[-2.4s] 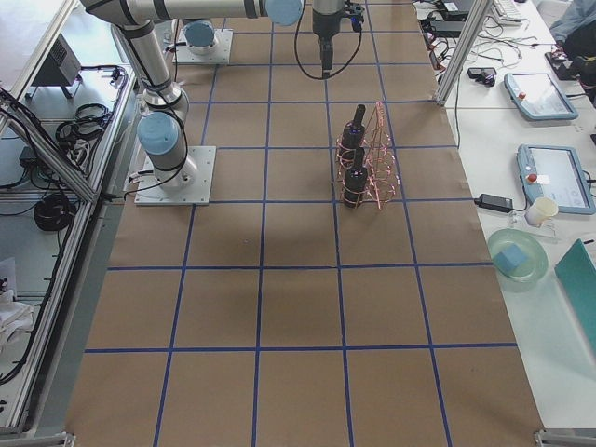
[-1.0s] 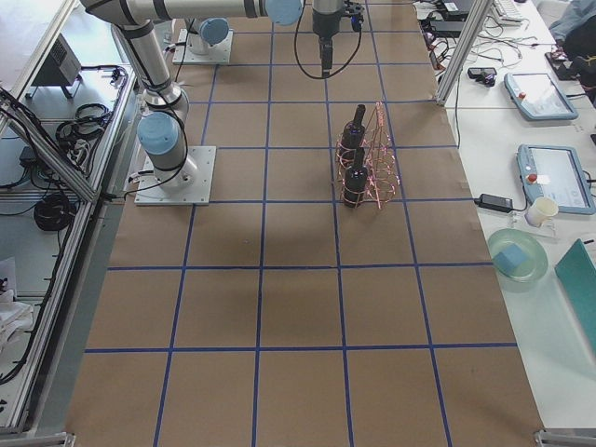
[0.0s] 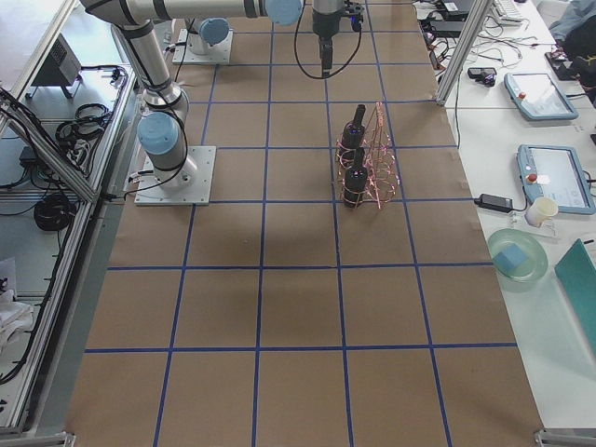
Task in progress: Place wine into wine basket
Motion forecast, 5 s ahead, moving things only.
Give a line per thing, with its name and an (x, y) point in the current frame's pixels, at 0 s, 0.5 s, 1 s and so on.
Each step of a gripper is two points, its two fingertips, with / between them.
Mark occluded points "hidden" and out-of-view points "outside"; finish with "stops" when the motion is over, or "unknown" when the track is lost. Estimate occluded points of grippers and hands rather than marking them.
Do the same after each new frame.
dark wine bottle: hidden hidden hidden hidden hidden hidden hidden (311, 50) (299, 56) (293, 59) (291, 61)
robot's left gripper: outside outside outside outside outside outside (332, 1)/(332, 5) (310, 23)/(309, 27) (296, 31)/(295, 35) (292, 31)/(291, 35) (290, 33)/(289, 37)

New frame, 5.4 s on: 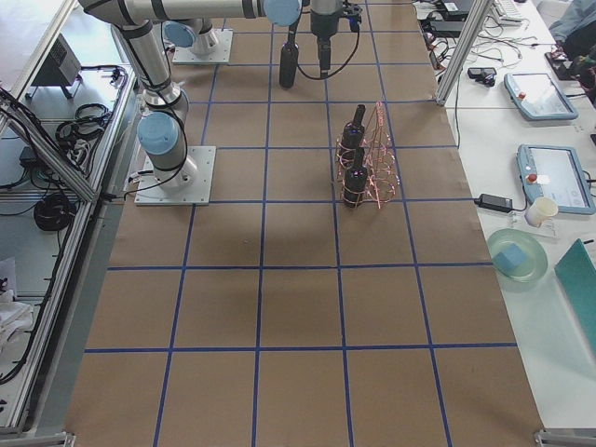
robot's left gripper: (290, 34)/(289, 38) (294, 18)/(292, 28) outside outside outside outside stops
robot's right gripper: (322, 60)/(323, 79) (322, 60)/(323, 79) (322, 59)/(323, 77) (317, 47)/(316, 65) (300, 22)/(297, 38) (286, 10)/(283, 25) (288, 20)/(285, 34) (288, 27)/(284, 41) (286, 34)/(283, 46) stops

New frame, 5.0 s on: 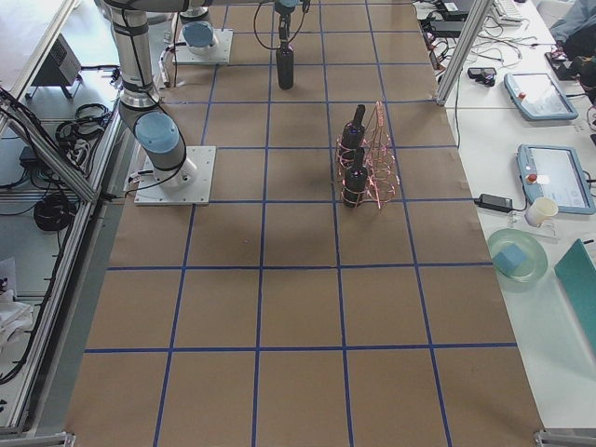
dark wine bottle: (285, 62) (285, 62) (286, 61) (287, 60) (291, 58) (299, 68) (313, 88) (326, 108) (340, 123) (352, 130) (355, 133)
robot's right gripper: (286, 36)/(284, 45) (284, 36)/(282, 45) (283, 37)/(282, 43) (284, 36)/(283, 41) (287, 30)/(286, 35) (295, 37)/(293, 43) (298, 61)/(298, 68) (312, 84)/(313, 92) (343, 93)/(345, 101) (353, 102)/(355, 110) (358, 104)/(360, 112)

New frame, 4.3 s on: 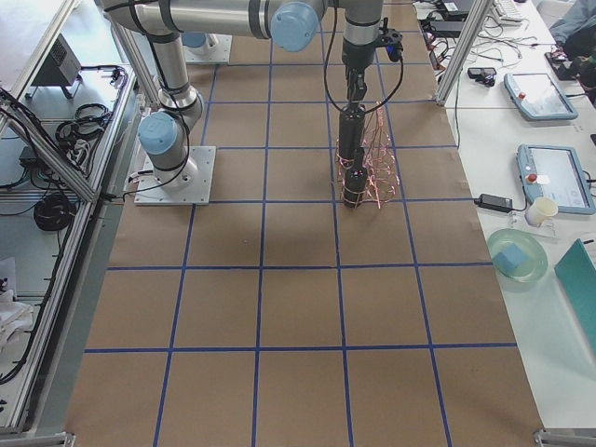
dark wine bottle: (351, 129) (354, 132) (357, 135) (359, 138) (359, 141) (359, 143) (359, 148) (358, 154) (355, 157) stops
robot's right gripper: (351, 101)/(353, 109) (355, 102)/(357, 110) (361, 108)/(363, 116) (360, 111)/(361, 119) (360, 114)/(362, 122) (360, 116)/(362, 124) (361, 124)/(363, 132) (359, 132)/(360, 140) (357, 135)/(358, 143) (358, 119)/(360, 140) (337, 71)/(337, 91)

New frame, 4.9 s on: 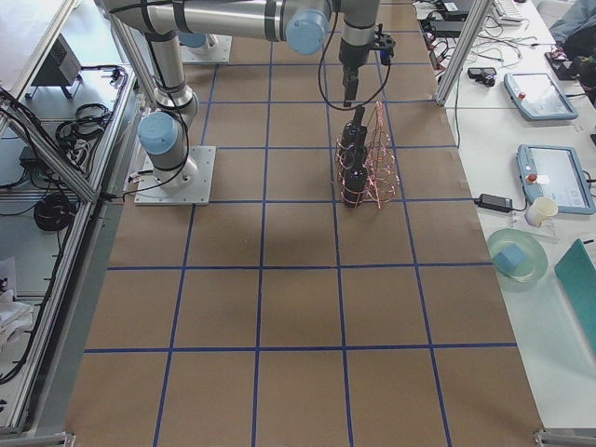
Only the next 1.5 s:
robot's right gripper: (345, 85)/(345, 106) (321, 47)/(319, 65) (316, 43)/(315, 62) (315, 45)/(315, 63)

